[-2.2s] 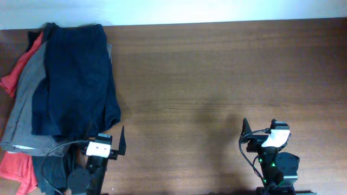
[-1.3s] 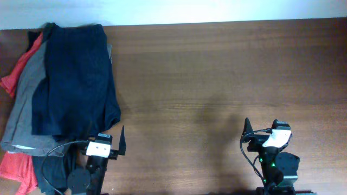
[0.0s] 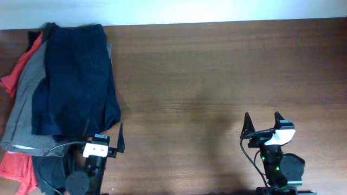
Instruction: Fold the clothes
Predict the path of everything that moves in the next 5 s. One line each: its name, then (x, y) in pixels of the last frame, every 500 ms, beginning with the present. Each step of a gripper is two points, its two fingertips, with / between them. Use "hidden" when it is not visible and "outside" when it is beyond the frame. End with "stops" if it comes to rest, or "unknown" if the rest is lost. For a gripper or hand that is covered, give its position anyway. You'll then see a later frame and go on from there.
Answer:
navy blue shorts: (76, 84) (76, 84) (76, 84) (76, 84) (76, 84) (76, 84) (85, 67) (125, 61) (166, 67) (178, 82) (180, 94)
robot's left gripper: (90, 119)/(120, 123) (79, 93)/(112, 98) (85, 47)/(113, 53) (62, 21)/(91, 20) (40, 49)/(65, 45) (61, 58)/(64, 57) (78, 29)/(79, 29) outside (179, 25)/(181, 26) (208, 54)/(210, 55) (175, 29)/(200, 43)
robot's right gripper: (247, 113)/(275, 112) (244, 80)/(272, 78) (232, 44)/(257, 39) (227, 50)/(250, 47) (227, 61)/(249, 59) (225, 64)/(248, 63) (227, 61)/(248, 59) (256, 51)/(276, 53) (261, 50)/(280, 52) (263, 53)/(282, 56) (264, 53)/(284, 56)

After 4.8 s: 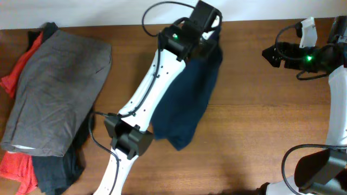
navy blue shorts: (183, 92) (176, 98) (173, 97) (173, 97) (174, 97) (179, 95) (183, 93) (187, 91) (192, 76) (200, 54) (209, 64)
robot's left gripper: (191, 36)/(206, 46) (194, 26)/(217, 41) (210, 46)/(228, 61) (210, 57)/(227, 67) (214, 64)/(214, 64) (207, 20)/(208, 20) (199, 23)/(199, 23) (198, 25)/(198, 25) (192, 20)/(192, 20) outside (126, 12)/(126, 12)
robot's right gripper: (263, 53)/(283, 56) (264, 53)/(284, 57) (264, 53)/(284, 57) (264, 53)/(284, 57) (263, 53)/(283, 57) (255, 48)/(273, 52) (239, 48)/(253, 53) (227, 52)/(240, 55) (214, 48)/(214, 48) (262, 15)/(262, 15) (307, 42)/(308, 42)

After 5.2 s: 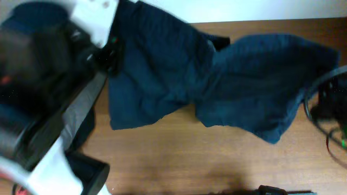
navy blue shorts: (213, 77) (207, 84) (201, 90) (199, 94) (200, 95) (205, 94) (211, 93) (213, 92) (213, 92) (228, 87) (238, 84)
robot's left gripper: (116, 26)/(117, 26) (131, 38)/(132, 38) (146, 42)/(147, 42) (130, 42)/(154, 46) (118, 32)/(145, 36) (119, 32)/(146, 36) (120, 30)/(148, 34) (117, 25)/(144, 28) (98, 25)/(126, 26) (104, 25)/(131, 26) (131, 39)/(153, 40)
robot's right gripper: (320, 68)/(321, 68) (297, 56)/(298, 56) (256, 43)/(256, 44) (227, 48)/(247, 51) (236, 92)/(237, 92) (243, 95)/(244, 95) (265, 83)/(270, 84) (227, 79)/(239, 80) (207, 110)/(215, 110) (236, 96)/(240, 96) (245, 84)/(261, 86)

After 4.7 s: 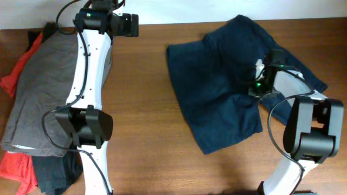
navy blue shorts: (238, 84) (238, 84) (238, 84) (236, 86) (213, 88) (198, 89) (198, 89) (207, 88) (221, 86) (227, 85) (223, 84)
robot's left gripper: (108, 26)/(135, 27) (145, 48)/(165, 50) (164, 48)/(183, 53) (175, 51)/(175, 51) (126, 71)/(133, 72) (113, 66)/(137, 68) (86, 29)/(116, 28) (86, 29)/(116, 28) (89, 30)/(119, 29) (142, 48)/(162, 55) (180, 64)/(182, 66)
robot's right gripper: (249, 94)/(257, 95) (246, 68)/(263, 70) (240, 68)/(256, 69) (238, 68)/(254, 69) (232, 66)/(248, 66) (220, 84)/(236, 84) (213, 129)/(227, 128) (221, 120)/(236, 120) (258, 100)/(272, 106) (258, 72)/(276, 78) (242, 71)/(261, 75)

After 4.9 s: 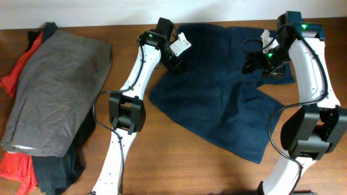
navy blue shorts: (227, 85) (210, 81) (187, 76) (183, 75) (183, 75) (183, 75) (183, 75) (183, 76) (184, 76) (186, 82) (190, 89)
robot's left gripper: (177, 61)/(186, 69) (162, 66)/(163, 66) (131, 70)/(146, 64) (114, 55)/(134, 53) (101, 36)/(126, 38) (95, 70)/(120, 70) (109, 89)/(131, 93) (113, 104)/(133, 108) (119, 105)/(132, 108) (129, 106)/(129, 106) (123, 96)/(124, 96)
robot's right gripper: (242, 71)/(261, 75) (236, 69)/(254, 72) (229, 69)/(247, 70) (237, 77)/(259, 78) (231, 103)/(260, 101) (217, 118)/(243, 120) (214, 124)/(235, 126) (214, 131)/(234, 134) (218, 132)/(229, 133) (240, 126)/(240, 126) (256, 124)/(257, 124)

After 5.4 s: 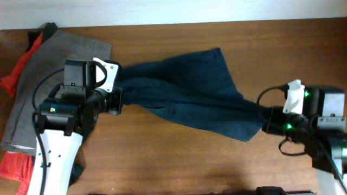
navy blue shorts: (192, 94) (187, 89) (179, 80) (173, 74) (168, 68) (168, 68) (168, 69) (178, 72) (184, 74) stops
robot's left gripper: (118, 94)/(118, 94) (119, 86)/(120, 86) (117, 62)/(117, 62) (116, 52)/(117, 52) (102, 57)/(127, 55) (105, 71)/(130, 72) (100, 58)/(128, 59) (104, 58)/(131, 58) (118, 65)/(140, 65) (110, 59)/(129, 59) (110, 60)/(129, 59)
robot's right gripper: (265, 112)/(265, 112) (247, 72)/(247, 72) (237, 54)/(237, 54) (226, 44)/(227, 44) (215, 58)/(236, 55) (219, 68)/(221, 68) (211, 86)/(212, 86) (230, 91)/(231, 91) (233, 75)/(240, 75) (237, 73)/(237, 73) (236, 77)/(236, 77)

